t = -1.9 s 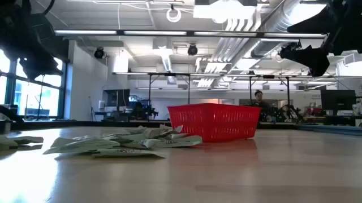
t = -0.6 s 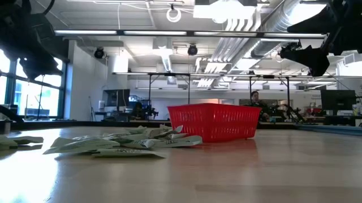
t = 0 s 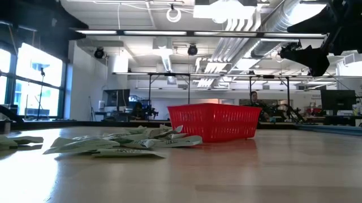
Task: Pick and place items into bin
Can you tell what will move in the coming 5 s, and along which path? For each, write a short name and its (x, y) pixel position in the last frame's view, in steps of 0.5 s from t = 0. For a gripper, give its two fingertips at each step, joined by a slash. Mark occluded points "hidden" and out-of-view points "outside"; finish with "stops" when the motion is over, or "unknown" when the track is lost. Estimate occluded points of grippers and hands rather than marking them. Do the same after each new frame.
robot's left gripper: (87, 35)/(90, 26) (100, 31)/(100, 14) (112, 37)/(114, 20) (110, 51)/(113, 36) (108, 59)/(112, 46) (100, 68)/(106, 55) (97, 70)/(102, 56) (89, 67)/(95, 50) (83, 66)/(88, 49) (62, 82)/(66, 63) (37, 89)/(36, 67)
robot's right gripper: (288, 31)/(281, 54) (283, 18)/(280, 47) outside/(288, 21) (267, 61)/(281, 79) (241, 70)/(259, 79) (242, 100)/(263, 100) (224, 123)/(241, 123) (228, 135)/(232, 135) (222, 88)/(223, 88) (211, 99)/(217, 104) (231, 77)/(235, 78)

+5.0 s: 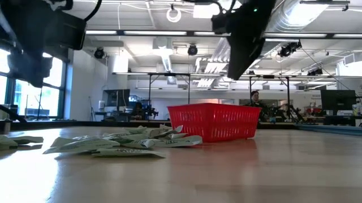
white paper packet: (27, 140) (32, 126) (87, 92) (154, 81) (205, 95) hidden hidden hidden hidden hidden hidden
white paper packet: hidden hidden hidden hidden hidden hidden hidden hidden hidden (222, 81) (223, 101)
robot's left gripper: (37, 89)/(36, 67) (16, 147)/(16, 146) (31, 141)/(31, 141) (194, 69)/(194, 68) (193, 101)/(202, 91) (133, 74)/(140, 67) (78, 88)/(90, 82) (58, 103)/(72, 96) (55, 103)/(67, 96) (43, 102)/(43, 93) (6, 100)/outside
robot's right gripper: (231, 77)/(235, 78) (248, 70)/(251, 67) (252, 58)/(258, 54) (281, 37)/(290, 36) (277, 49)/(288, 48) (227, 78)/(228, 78) (205, 120)/(202, 116) (215, 135)/(213, 132) (214, 114)/(214, 114) (215, 76)/(215, 77) (237, 81)/(236, 81)

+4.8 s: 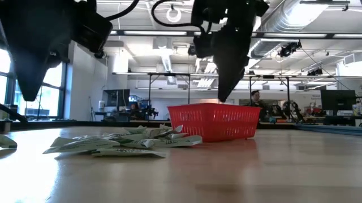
white paper packet: (6, 142) (9, 139) (12, 136) hidden hidden hidden hidden hidden hidden hidden hidden
white paper packet: (115, 135) (115, 135) (115, 135) (115, 135) (115, 135) (115, 135) (116, 135) (120, 131) (149, 108) (210, 74) hidden
robot's left gripper: (27, 101)/(25, 89) outside (7, 158)/(6, 158) (154, 79)/(155, 78) (195, 103)/(204, 97) (110, 110)/(116, 110) (123, 129)/(135, 131) (118, 139)/(126, 141) (160, 103)/(161, 103) (212, 88)/(218, 83) (159, 56)/(172, 41)
robot's right gripper: (221, 96)/(222, 99) (251, 59)/(248, 58) (262, 58)/(258, 56) (270, 45)/(268, 45) (282, 46)/(279, 46) (258, 52)/(260, 52) (256, 58)/(258, 58) (256, 58)/(258, 58) (269, 60)/(269, 60) (273, 61)/(272, 61) (239, 59)/(239, 66)

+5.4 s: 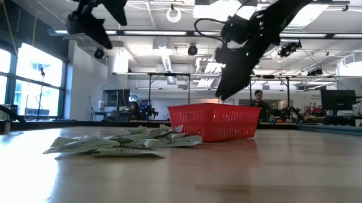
robot's left gripper: (111, 49)/(125, 26) (102, 54)/(117, 31) (101, 55)/(115, 32) (103, 54)/(117, 31) (105, 54)/(119, 32) (103, 53)/(119, 30) (103, 54)/(117, 31) (105, 54)/(118, 32) (101, 67)/(115, 47) (105, 111)/(133, 94) (125, 138)/(146, 135)
robot's right gripper: (214, 95)/(220, 99) (207, 119)/(213, 118) (209, 131)/(213, 129) (211, 108)/(211, 108) (203, 75)/(203, 80) (199, 104)/(204, 106) (201, 129)/(205, 127) (209, 133)/(209, 133) (207, 78)/(207, 78) (222, 80)/(229, 80) (243, 67)/(250, 67)

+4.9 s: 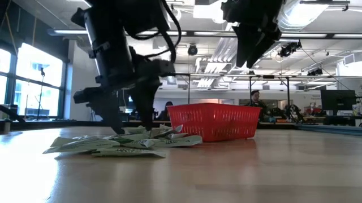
white paper packet: (135, 131) (166, 114) (197, 97) hidden hidden hidden hidden hidden hidden hidden hidden
robot's left gripper: (125, 137)/(151, 131) (117, 130)/(118, 130) (206, 56)/(207, 55) (154, 86)/(167, 72) (85, 81)/(105, 57) (56, 84)/(79, 61) (55, 83)/(77, 63) (77, 85)/(100, 66) (128, 96)/(143, 84) (149, 117)/(167, 108) (151, 133)/(164, 134)
robot's right gripper: (240, 67)/(249, 67) (247, 68)/(254, 66) (268, 49)/(275, 47) (269, 49)/(273, 48) (216, 82)/(223, 85) (228, 128)/(228, 126) (226, 136)/(227, 135) (223, 84)/(223, 84) (225, 75)/(225, 76) (260, 39)/(272, 42) (259, 40)/(273, 42)

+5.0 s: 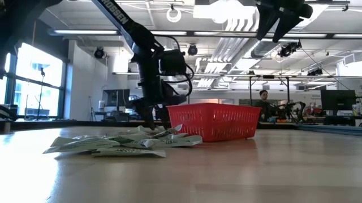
red plastic basket: (214, 122) (214, 122) (214, 122) (214, 122) (214, 122) (214, 122) (214, 122) (214, 122) (214, 122) (223, 122) (238, 122)
white paper packet: hidden hidden hidden hidden hidden hidden hidden (211, 73) (212, 85) hidden hidden
robot's left gripper: (151, 133)/(164, 134) (167, 100)/(168, 99) (211, 89)/(222, 75) (116, 76)/(125, 71) (96, 55)/(105, 40) (97, 55)/(105, 41) (99, 54)/(108, 40) (103, 59)/(113, 48) (140, 89)/(151, 77) (151, 103)/(162, 92) (157, 100)/(168, 88)
robot's right gripper: (259, 40)/(273, 42) (266, 42)/(277, 43) (270, 43)/(279, 45) (220, 68)/(228, 72) (184, 111)/(194, 112) (183, 124)/(190, 124) (186, 132)/(190, 132) (200, 86)/(200, 86) (225, 96)/(227, 99) (243, 119)/(244, 120) (275, 96)/(276, 96)

